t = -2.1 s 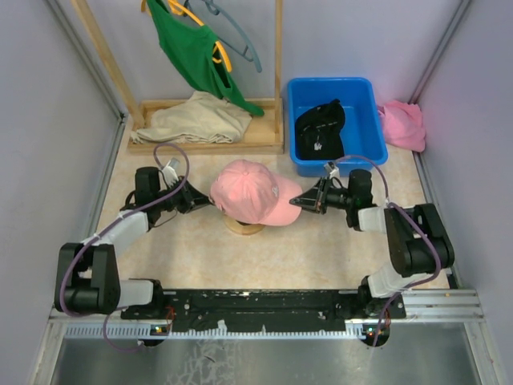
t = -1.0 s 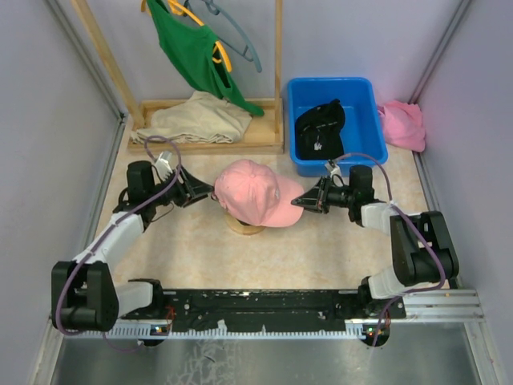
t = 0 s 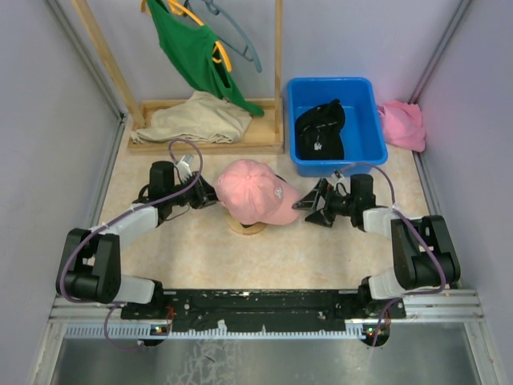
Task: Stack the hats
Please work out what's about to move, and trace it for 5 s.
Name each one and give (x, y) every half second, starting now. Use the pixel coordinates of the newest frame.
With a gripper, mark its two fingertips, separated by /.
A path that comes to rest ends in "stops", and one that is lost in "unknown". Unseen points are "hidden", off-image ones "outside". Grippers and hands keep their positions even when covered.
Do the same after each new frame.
pink baseball cap: (256, 192) (256, 192) (255, 191) (255, 190) (254, 190) (252, 190) (247, 188) (249, 188) (245, 190) stops
robot's left gripper: (224, 198)/(225, 197) (223, 202)/(224, 202) (223, 207)/(224, 206) (222, 207)/(223, 207) (223, 206)/(224, 205) (223, 205)/(224, 205) (222, 207)/(224, 206) (218, 205)/(224, 201) (215, 201)/(223, 195) (204, 187)/(213, 180) (191, 185)/(200, 177)
robot's right gripper: (294, 206)/(305, 218) (295, 203)/(300, 216) (296, 200)/(296, 213) (297, 188)/(298, 197) (295, 186)/(298, 193) (285, 188)/(286, 196) (291, 186)/(291, 186) (295, 186)/(298, 190) (302, 179)/(312, 183) (303, 174)/(315, 178) (305, 142)/(325, 149)

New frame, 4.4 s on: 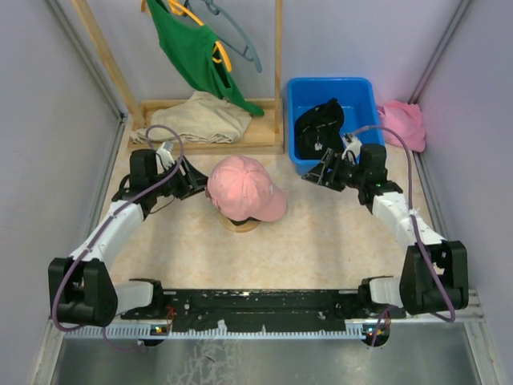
black baseball cap: (320, 132) (320, 132) (320, 132) (320, 132) (320, 132) (312, 135) (303, 139) (290, 141) (287, 146) (287, 152) (283, 153)
robot's left gripper: (205, 188)/(214, 181) (192, 185)/(201, 177) (185, 181)/(195, 173) (181, 183)/(192, 175) (179, 183)/(190, 175) (172, 150)/(186, 146) (190, 147)/(192, 144) (230, 143)/(231, 158) (252, 153)/(263, 164) (268, 155)/(279, 168) (288, 160)/(294, 167)
robot's right gripper: (303, 176)/(315, 180) (305, 145)/(324, 151) (300, 129)/(320, 139) (299, 111)/(313, 127) (310, 114)/(311, 115) (318, 102)/(318, 102) (328, 72)/(328, 73) (298, 110)/(298, 110) (294, 112)/(294, 112) (292, 121)/(292, 121) (284, 125)/(284, 126)

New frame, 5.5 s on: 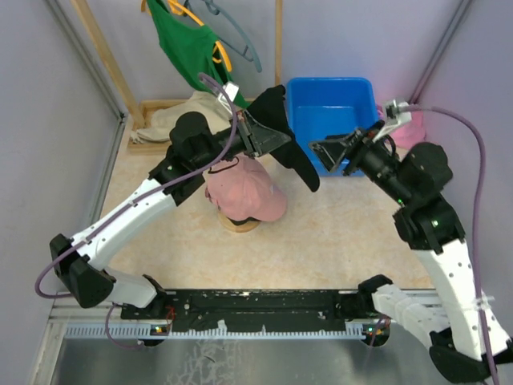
black baseball cap: (281, 136) (299, 132) (300, 122) (301, 121) (302, 123) (297, 135) (299, 133) (299, 132) (290, 131) (281, 130) (269, 134)
robot's left gripper: (291, 137)/(291, 137) (305, 129)/(305, 129) (306, 118)/(306, 118) (306, 116)/(306, 116) (307, 112)/(307, 112) (293, 117)/(293, 117) (275, 116)/(275, 110) (198, 104)/(205, 98) (189, 180)/(205, 172) (189, 198)/(203, 189) (201, 199)/(212, 190)
robot's right gripper: (310, 142)/(325, 136) (335, 183)/(363, 167) (332, 181)/(356, 166) (324, 177)/(345, 164) (325, 169)/(333, 163) (321, 176)/(322, 176) (327, 169)/(328, 168) (325, 147)/(325, 147) (314, 141)/(315, 140) (310, 141)/(311, 140) (299, 142)/(300, 141)

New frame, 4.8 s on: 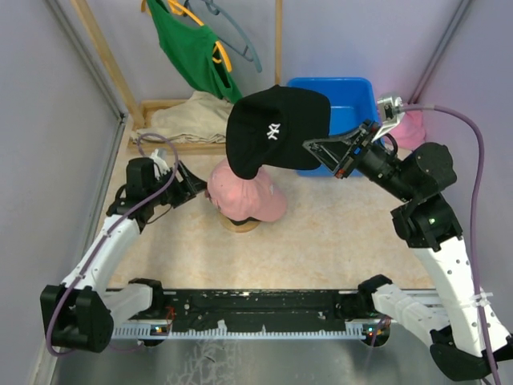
black baseball cap: (276, 129) (258, 140) (241, 148) (232, 157) (230, 170) (230, 182) (239, 186) (248, 188) stops
robot's left gripper: (196, 194)/(209, 185) (204, 202)/(214, 193) (205, 208)/(215, 199) (205, 208)/(215, 199) (208, 208)/(217, 199) (208, 208)/(217, 199) (210, 207)/(218, 198) (210, 208)/(218, 200) (211, 209)/(219, 201) (196, 203)/(204, 194) (199, 204)/(206, 194)
robot's right gripper: (306, 140)/(306, 139) (287, 145)/(287, 144) (275, 144)/(275, 144) (263, 146)/(263, 146) (260, 162)/(260, 163) (263, 179)/(264, 179) (279, 187)/(280, 187) (284, 193)/(284, 193) (290, 195)/(290, 195) (284, 195)/(285, 196) (283, 195)/(283, 195)

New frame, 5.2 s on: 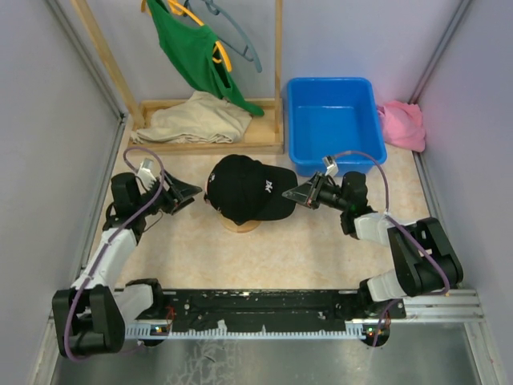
robot's left gripper: (194, 198)/(201, 189) (198, 196)/(204, 187) (206, 194)/(211, 185) (213, 197)/(216, 193) (214, 198)/(216, 196) (214, 200)/(215, 199) (211, 202)/(215, 198) (208, 202)/(213, 196) (199, 186)/(207, 179) (182, 193)/(194, 183) (158, 182)/(179, 169)
robot's right gripper: (283, 195)/(283, 195) (283, 195)/(283, 195) (283, 194)/(283, 195) (283, 194)/(283, 194) (285, 193)/(286, 193) (285, 194)/(286, 194) (286, 193)/(288, 195) (293, 195)/(297, 199) (295, 198)/(300, 202) (300, 196)/(306, 200) (312, 173)/(335, 183)

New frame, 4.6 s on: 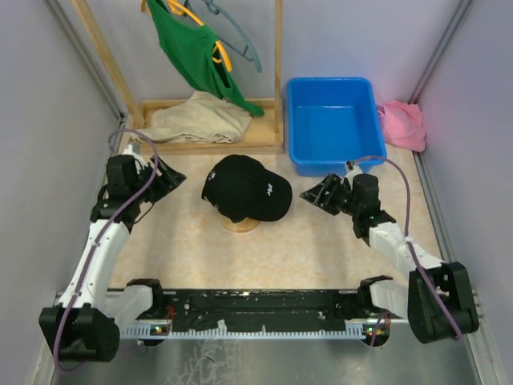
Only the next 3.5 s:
robot's left gripper: (170, 187)/(184, 176) (157, 183)/(178, 170) (158, 180)/(180, 171) (155, 194)/(179, 188) (160, 196)/(184, 196) (162, 186)/(186, 189) (161, 182)/(185, 184) (159, 182)/(184, 183)
robot's right gripper: (302, 194)/(312, 200) (317, 172)/(340, 182) (320, 169)/(345, 177) (324, 156)/(349, 164) (325, 175)/(352, 182) (332, 195)/(360, 194) (343, 190)/(371, 193) (350, 184)/(378, 188)

